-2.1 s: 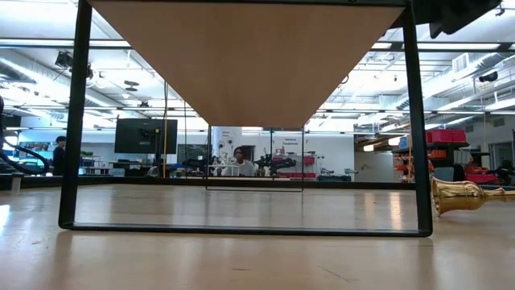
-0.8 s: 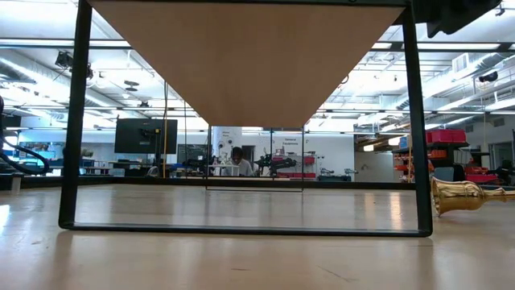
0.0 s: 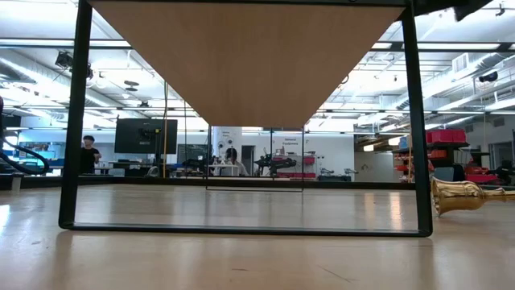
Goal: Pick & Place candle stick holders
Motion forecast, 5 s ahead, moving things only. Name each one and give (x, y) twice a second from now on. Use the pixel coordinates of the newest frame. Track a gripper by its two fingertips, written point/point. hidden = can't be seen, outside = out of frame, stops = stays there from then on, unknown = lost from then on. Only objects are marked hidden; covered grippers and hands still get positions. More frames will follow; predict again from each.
gold candlestick holder: (475, 197) (475, 197) (475, 197) (475, 197) (475, 197) (475, 197) (474, 196) (473, 194) (472, 193) (457, 141) (444, 62)
right gripper: outside outside outside outside outside outside outside outside outside (472, 164)/(459, 163) (451, 75)/(440, 83)

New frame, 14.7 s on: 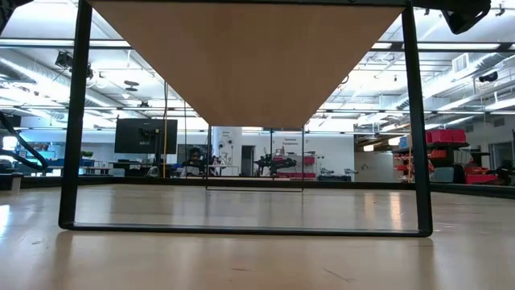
black candlestick holder: hidden hidden (51, 49) (123, 39) hidden hidden hidden hidden hidden hidden hidden

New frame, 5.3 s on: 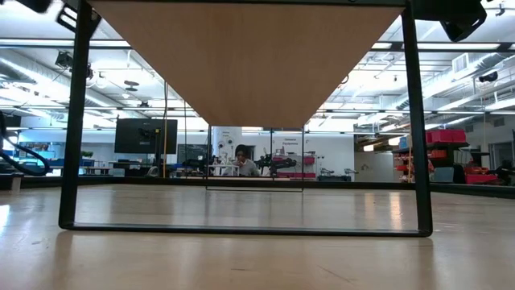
black slotted spatula: (79, 16) (44, 24) (31, 26) (27, 22) (25, 12) (25, 7) (26, 5) (34, 4) (35, 8) stops

